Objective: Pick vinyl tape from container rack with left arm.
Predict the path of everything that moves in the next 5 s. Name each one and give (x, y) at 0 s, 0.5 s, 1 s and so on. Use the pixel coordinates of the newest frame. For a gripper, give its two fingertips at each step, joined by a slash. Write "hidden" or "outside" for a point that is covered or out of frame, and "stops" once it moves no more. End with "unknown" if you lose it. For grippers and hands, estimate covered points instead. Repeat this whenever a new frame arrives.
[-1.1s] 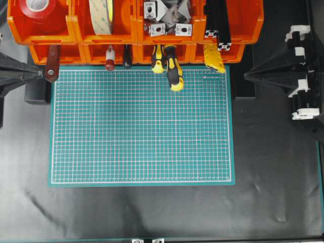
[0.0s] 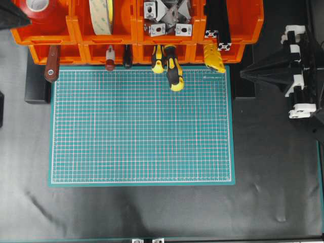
red vinyl tape roll: (37, 5) (37, 5) (37, 5) (37, 5) (37, 4) hidden (93, 109) (123, 137) hidden (126, 137) (126, 137)
robot's left gripper: (33, 19)/(33, 23) outside/(36, 32) outside/(47, 41) outside/(49, 41) (47, 10)/(49, 27) outside (90, 115)/(87, 130) (125, 140)/(123, 150) (128, 140)/(126, 149) (132, 128)/(125, 160) (99, 123)/(88, 161)
robot's right gripper: (245, 74)/(244, 69) (246, 76)/(245, 70) (246, 76)/(245, 70) (246, 76)/(245, 70) (250, 74)/(250, 68) (257, 73)/(256, 67) (260, 71)/(260, 65) stops

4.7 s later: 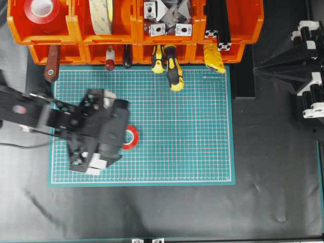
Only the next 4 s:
robot's left gripper: (128, 124)/(121, 159) (68, 113)/(54, 155) (2, 82)/outside (3, 74)/outside (2, 73)/outside (2, 73)/outside (9, 77)/outside (9, 77)/outside (13, 80)/outside
robot's right gripper: (261, 70)/(260, 64) (262, 70)/(261, 64) (262, 73)/(261, 67) (262, 73)/(261, 67) (263, 73)/(261, 67) (262, 73)/(261, 67) (261, 75)/(260, 69) (272, 74)/(271, 68) (277, 75)/(276, 69)

